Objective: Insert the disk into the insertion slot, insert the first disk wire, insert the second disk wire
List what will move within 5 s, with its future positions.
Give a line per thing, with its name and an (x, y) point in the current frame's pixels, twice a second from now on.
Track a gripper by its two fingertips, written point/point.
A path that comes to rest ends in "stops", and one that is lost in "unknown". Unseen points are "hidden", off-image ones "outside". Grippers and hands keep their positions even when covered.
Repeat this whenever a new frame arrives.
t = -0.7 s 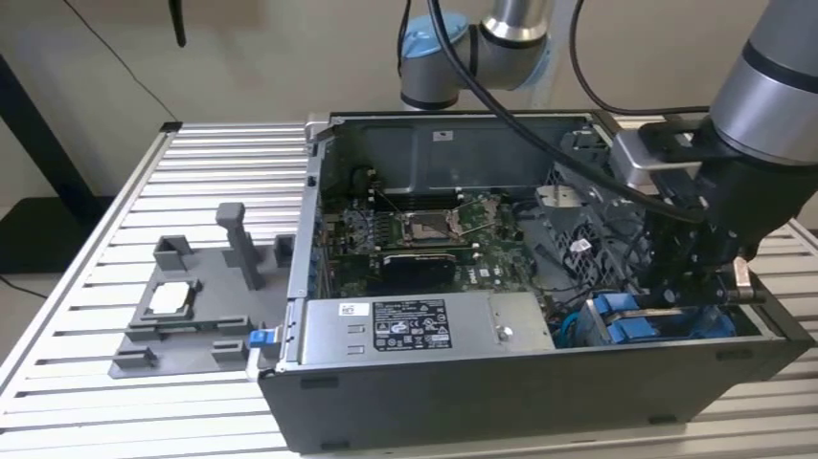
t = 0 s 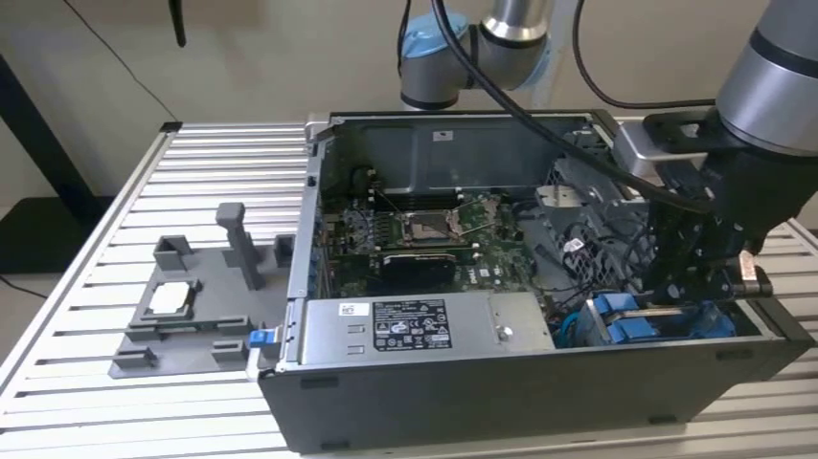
gripper: (652, 282)/(661, 300) (653, 281)/(662, 299) (646, 274)/(654, 292) (643, 268)/(651, 286) (641, 267)/(649, 285) (639, 264)/(648, 282) (634, 260)/(643, 278) (635, 265)/(637, 270) (642, 268)/(645, 273) (655, 274)/(658, 280) (660, 280)/(663, 286)

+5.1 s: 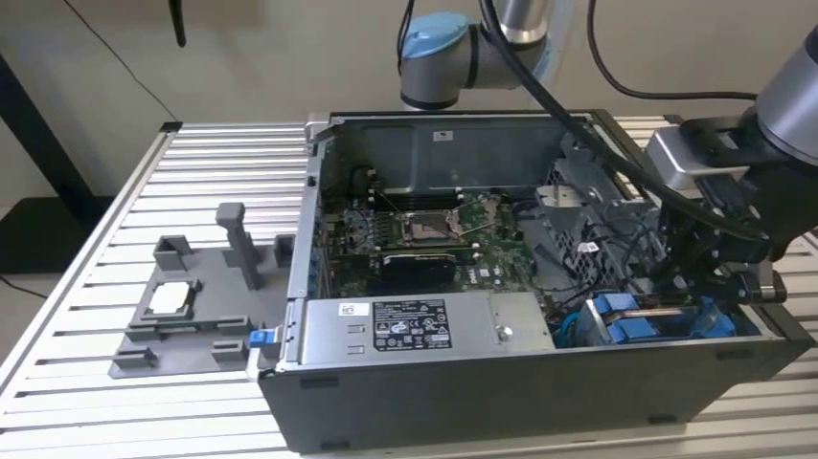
gripper: (660, 281)/(663, 287) (658, 284)/(660, 290) (657, 287)/(659, 292) (657, 292)/(660, 298) stops

